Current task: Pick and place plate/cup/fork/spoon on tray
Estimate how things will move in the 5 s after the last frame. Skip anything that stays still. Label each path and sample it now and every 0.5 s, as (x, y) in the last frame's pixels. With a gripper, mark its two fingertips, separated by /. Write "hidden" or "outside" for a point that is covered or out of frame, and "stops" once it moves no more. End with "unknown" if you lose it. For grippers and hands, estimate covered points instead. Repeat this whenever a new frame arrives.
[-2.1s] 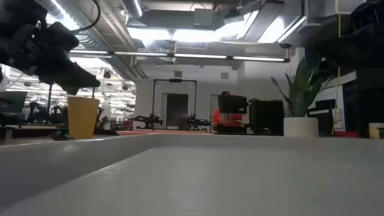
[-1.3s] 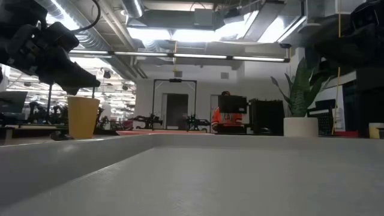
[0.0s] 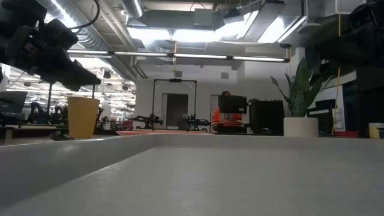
yellow ribbed cup: (83, 117) (83, 117) (83, 117) (83, 117) (83, 117) (83, 117) (83, 117) (90, 108) (154, 71) (198, 70) (189, 100)
robot's left gripper: (100, 79)/(97, 77) (110, 29)/(107, 24) (109, 0)/outside (112, 48)/(114, 46) (97, 73)/(101, 73) (94, 93)/(98, 93) (93, 101)/(97, 102) (95, 100)/(95, 100) (161, 36)/(161, 36) (198, 43)/(198, 43) (193, 69)/(193, 69)
robot's right gripper: (320, 45)/(315, 48) (321, 24)/(317, 28) (321, 24)/(317, 27) (321, 24)/(317, 27) (321, 24)/(317, 27) (321, 27)/(316, 31) (320, 31)/(316, 35) stops

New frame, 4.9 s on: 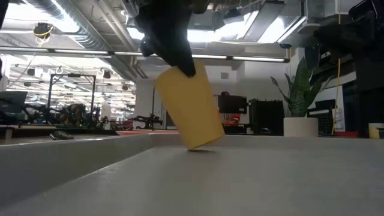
yellow ribbed cup: (190, 104) (186, 93) (183, 95) (182, 96) (181, 98) (180, 100) (179, 101) (177, 102) stops
robot's left gripper: (190, 74)/(190, 74) (186, 63)/(186, 63) (186, 63)/(187, 62) (183, 62)/(184, 61) (181, 65)/(182, 61) (188, 58)/(190, 53) (193, 51)/(195, 44) (165, 48)/(166, 44) (169, 9)/outside (194, 67)/(194, 61) (181, 83)/(180, 81)
robot's right gripper: (320, 32)/(316, 35) (320, 39)/(316, 42) (320, 39)/(316, 42) (320, 39)/(316, 42) (320, 39)/(316, 42) (320, 39)/(316, 42) (320, 39)/(316, 42) (320, 39)/(316, 42) (320, 46)/(316, 49) stops

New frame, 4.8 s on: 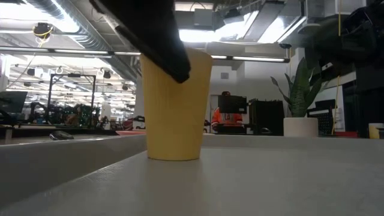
yellow ribbed cup: (175, 102) (177, 105) (179, 107) (182, 109) stops
robot's left gripper: (183, 77)/(183, 74) (186, 87)/(186, 86) (188, 96)/(187, 96) (195, 101)/(194, 102) (203, 39)/(201, 35) (149, 42)/(145, 42) (151, 73)/(151, 73) (134, 114)/(136, 113) (134, 123)/(137, 122) stops

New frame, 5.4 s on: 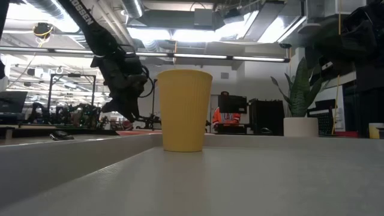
pink plate: (165, 134) (165, 134) (165, 134) (165, 134) (165, 134) (165, 134) (166, 132) (173, 129) (190, 95) (210, 57) (230, 29)
robot's left gripper: (134, 121)/(138, 117) (133, 123)/(137, 121) (133, 125)/(137, 123) (131, 127)/(134, 126) (130, 129)/(134, 127) (130, 130)/(133, 129) (128, 137)/(132, 135) (134, 134)/(134, 134) (158, 92)/(158, 92) (171, 16)/(171, 16) outside
robot's right gripper: (320, 45)/(316, 48) (320, 45)/(315, 48) (320, 45)/(316, 48) (320, 45)/(315, 48) (320, 45)/(315, 48) (320, 45)/(316, 48) (320, 45)/(316, 48) (320, 45)/(316, 49) (320, 45)/(316, 49) (320, 43)/(316, 46) (303, 51)/(301, 54)

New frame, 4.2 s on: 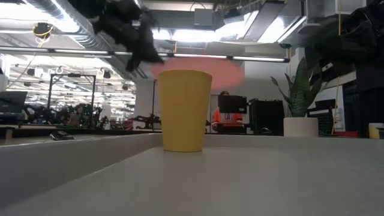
pink plate: (198, 73) (218, 46) (239, 18) (264, 6) (297, 18) (328, 33) (338, 73) (341, 113) (341, 138) (341, 154) (341, 158)
robot's left gripper: (164, 61)/(164, 61) outside outside (236, 8)/(236, 8) (245, 25)/(245, 24) (272, 23)/(272, 23) (271, 64)/(271, 64) (274, 76)/(274, 76) (277, 80)/(278, 76) (279, 53)/(279, 48) outside
robot's right gripper: (320, 45)/(316, 49) (318, 43)/(314, 46) (303, 51)/(301, 54) stops

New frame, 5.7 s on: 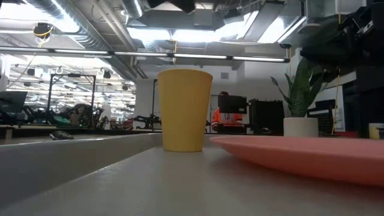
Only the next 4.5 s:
yellow ribbed cup: (184, 110) (184, 110) (184, 110) (207, 112) (207, 112) (208, 112) (208, 112) (208, 112) (191, 111) (187, 111)
robot's left gripper: (189, 8)/(188, 4) (164, 41)/(162, 37) (173, 95)/(174, 94) (181, 131)/(181, 131) (208, 57)/(208, 57) (259, 48)/(259, 48) (264, 82)/(264, 82) (252, 90)/(252, 90) (230, 95)/(230, 95) (243, 61)/(243, 61)

